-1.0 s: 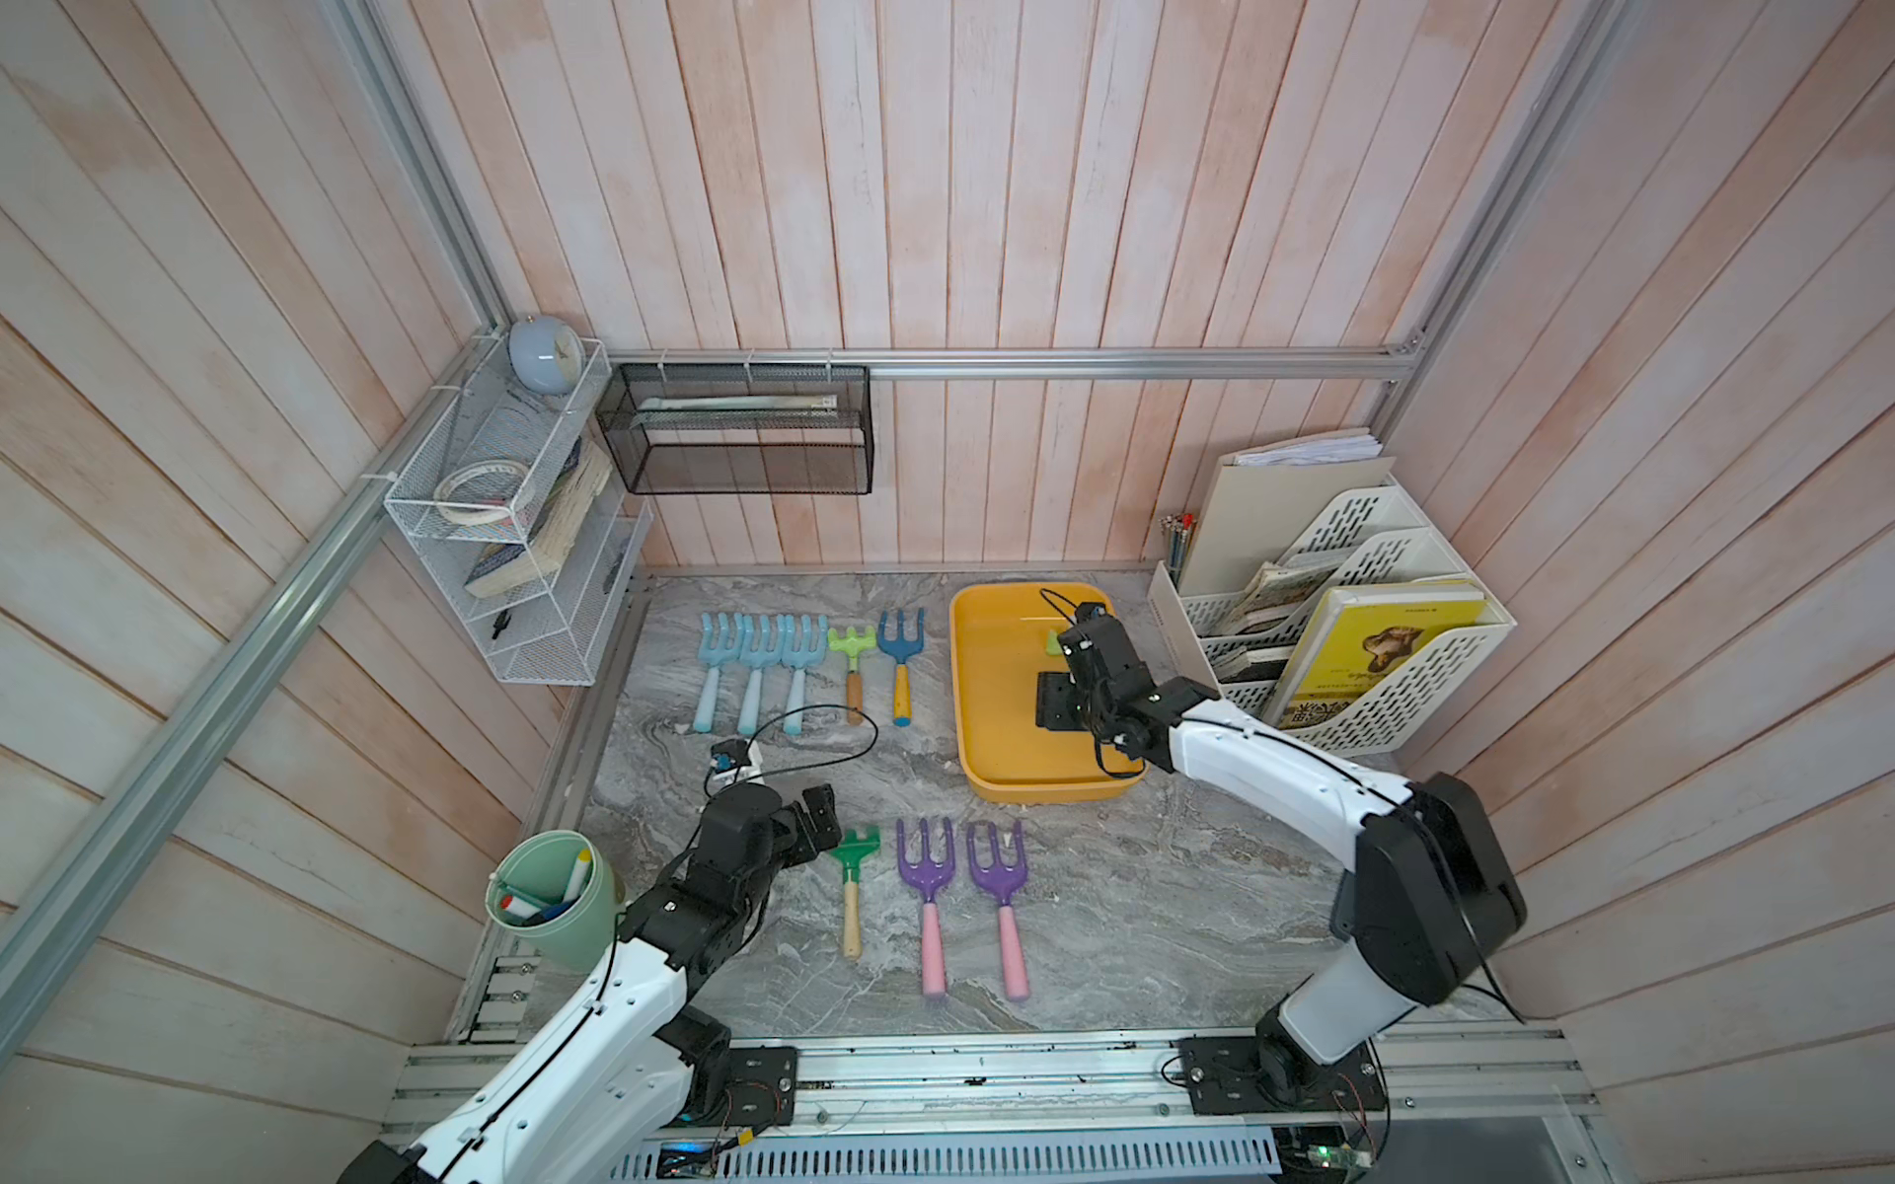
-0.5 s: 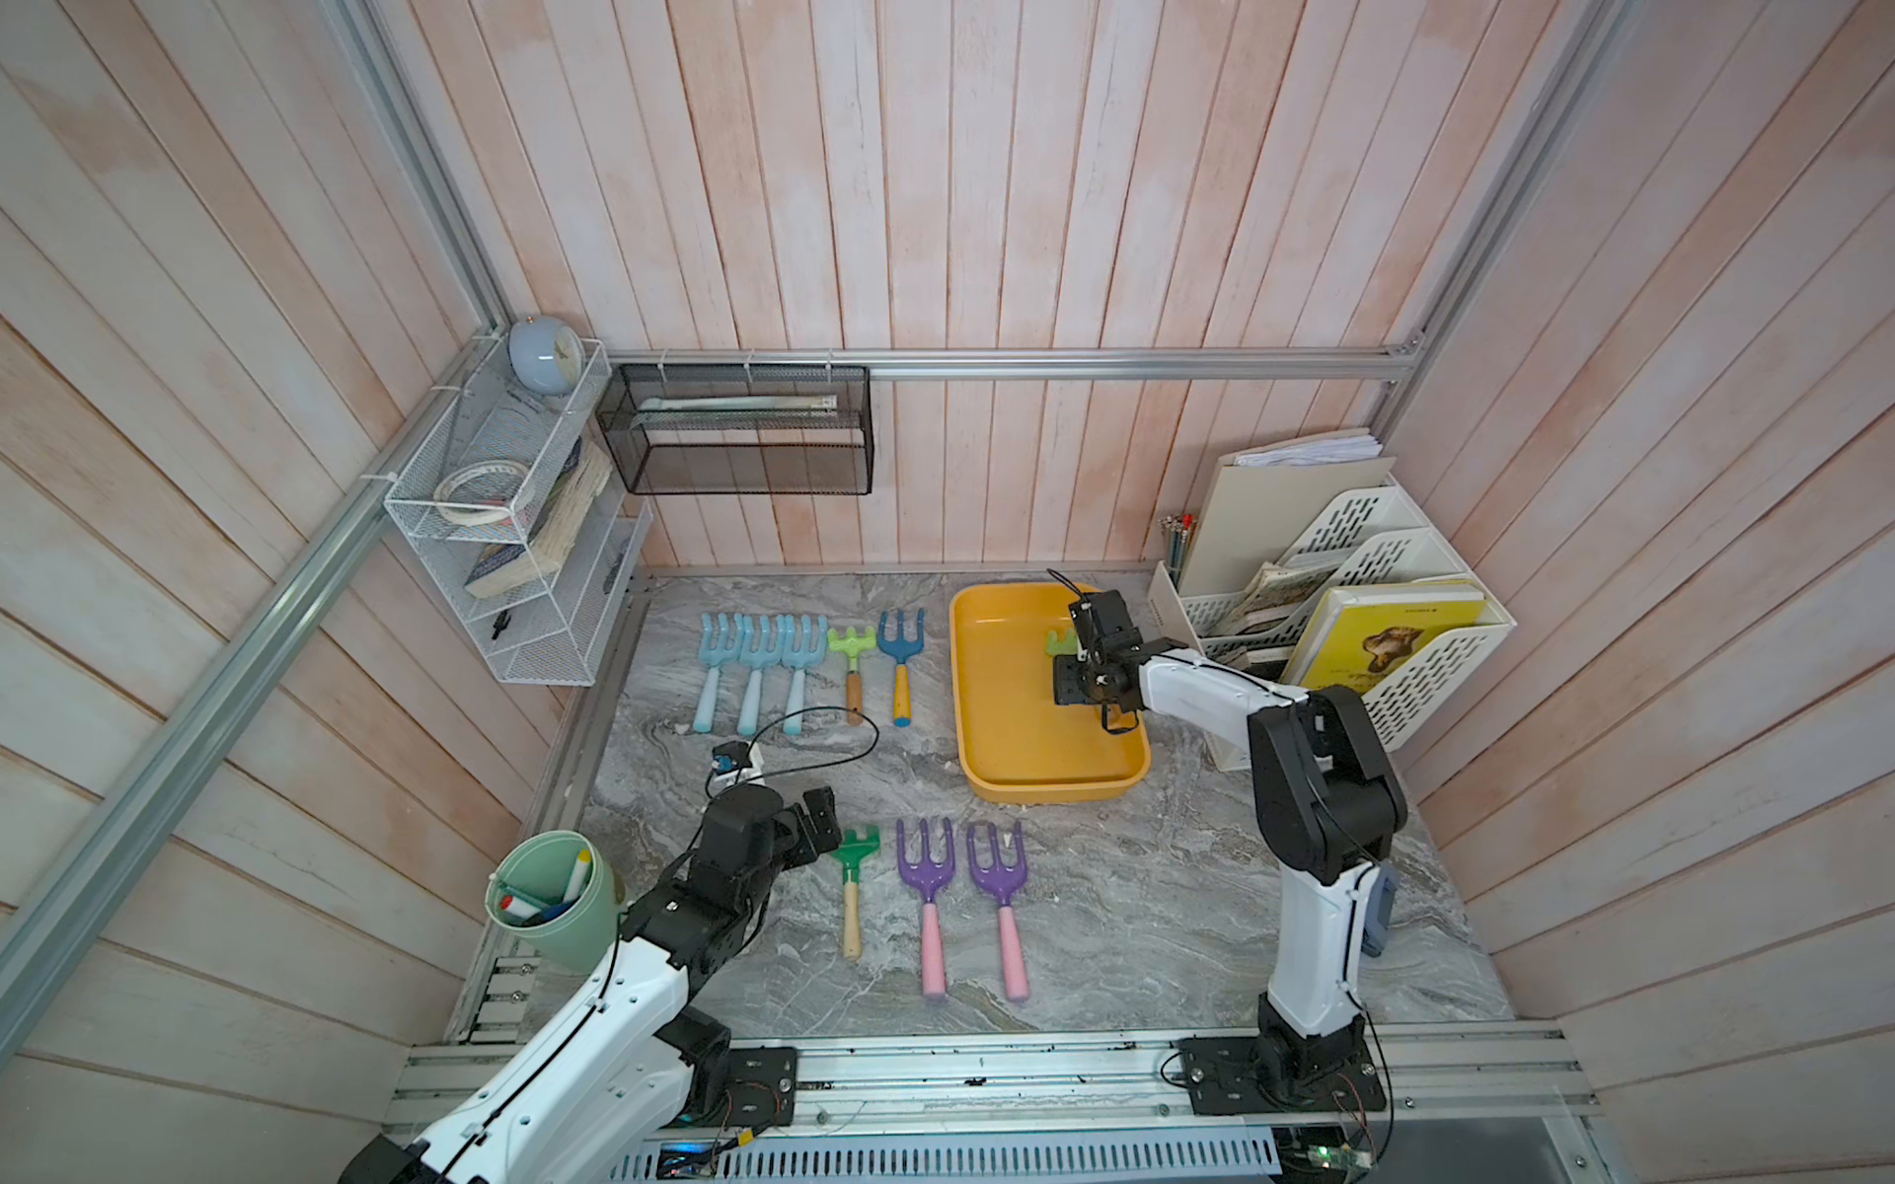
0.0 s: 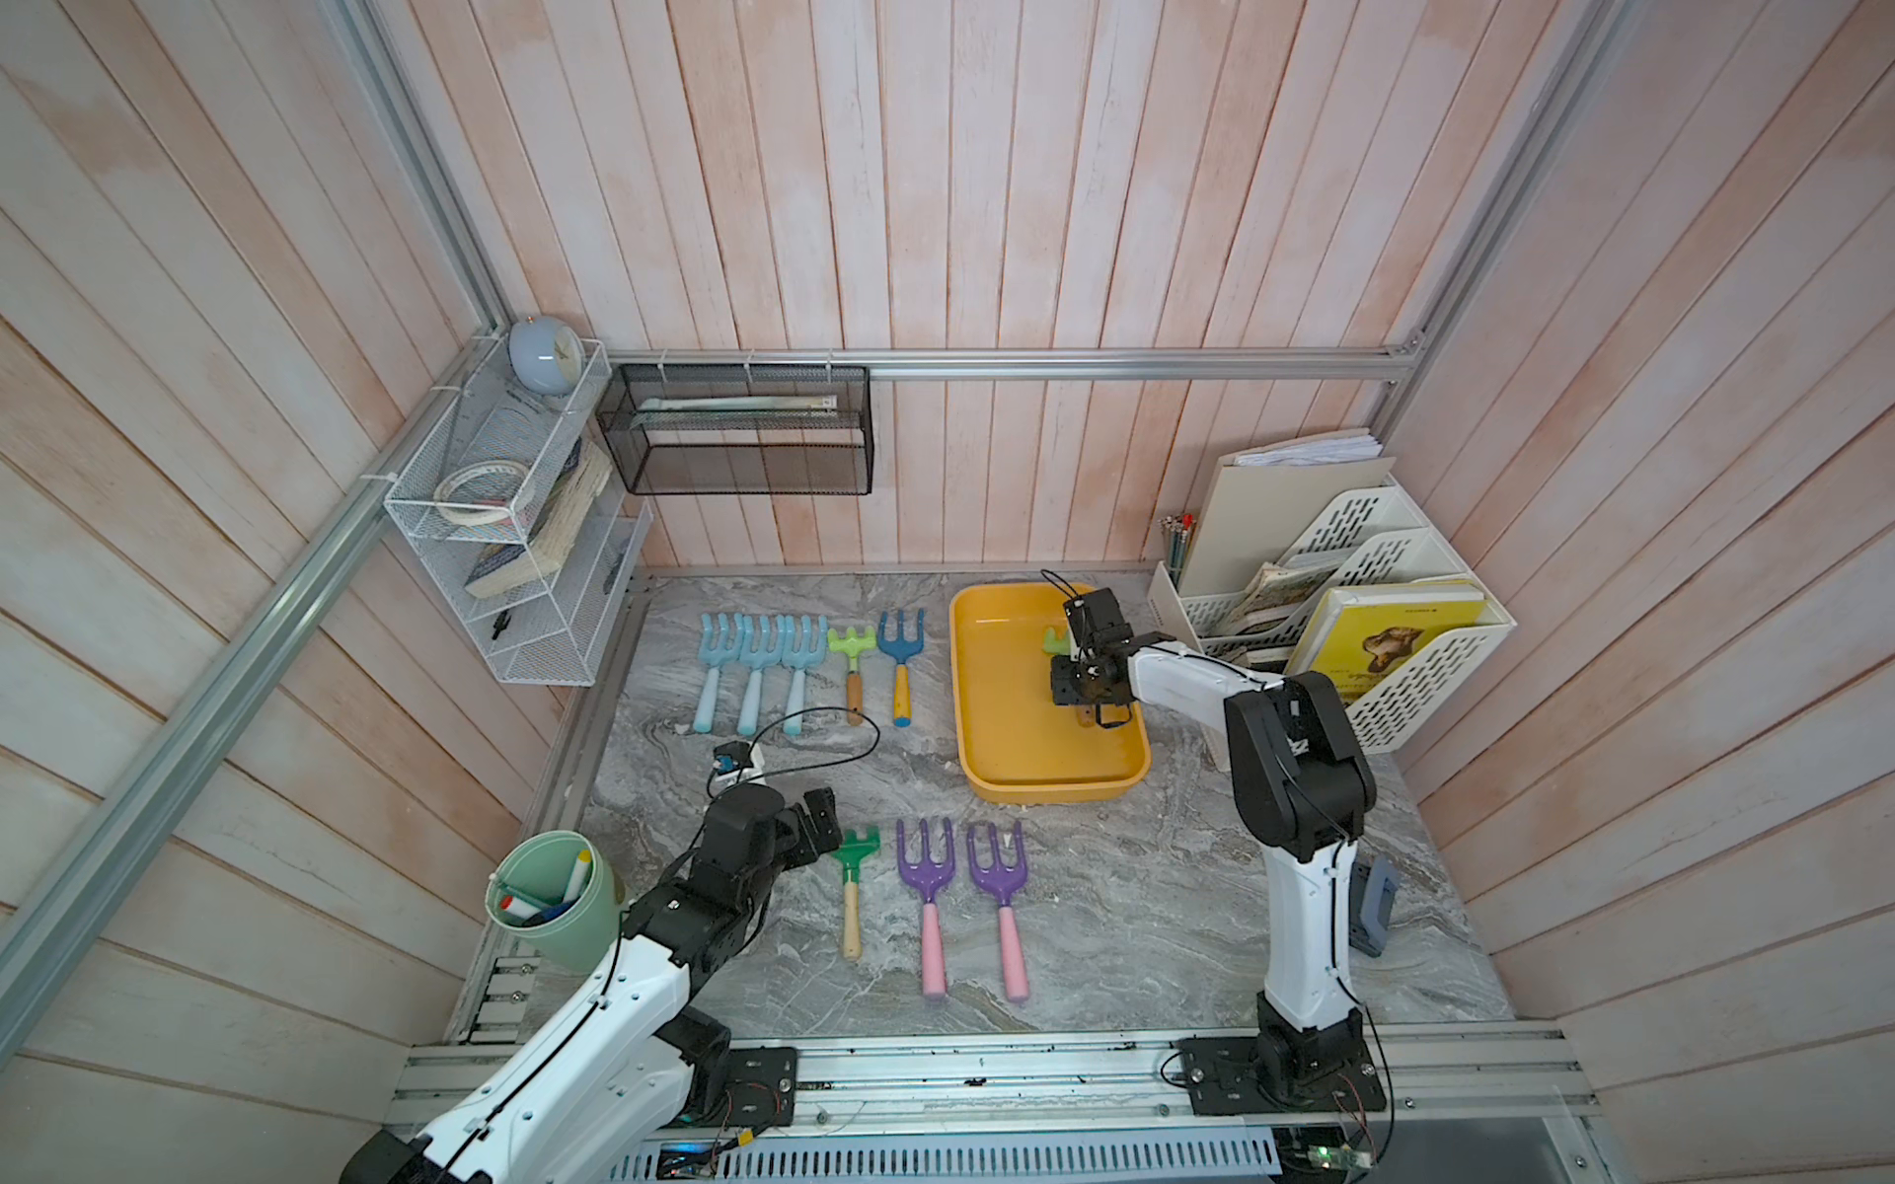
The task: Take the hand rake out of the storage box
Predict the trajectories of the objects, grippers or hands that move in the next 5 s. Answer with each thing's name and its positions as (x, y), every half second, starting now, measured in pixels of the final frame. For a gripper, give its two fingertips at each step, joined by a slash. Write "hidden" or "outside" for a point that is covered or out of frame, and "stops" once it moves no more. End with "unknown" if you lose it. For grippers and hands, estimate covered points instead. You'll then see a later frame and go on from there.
light green hand rake with wooden handle: (1072, 678) (1071, 673) (1081, 695) (1081, 912) (1074, 902) stops
robot's left gripper: (761, 815)/(830, 795) (760, 815)/(830, 794) (759, 815)/(828, 794) (759, 816)/(828, 796) (759, 816)/(828, 795) (759, 815)/(828, 795) (764, 791)/(832, 772) (676, 725)/(747, 704) (688, 744)/(756, 741) (696, 707)/(768, 704) (695, 708)/(766, 705)
robot's right gripper: (1055, 686)/(1083, 685) (1061, 689)/(1077, 689) (1064, 745)/(1084, 744) (1074, 921)/(1094, 920) (1066, 909)/(1084, 909) (1049, 908)/(1090, 908) (1094, 711)/(1169, 722) (1215, 706)/(1293, 719) stops

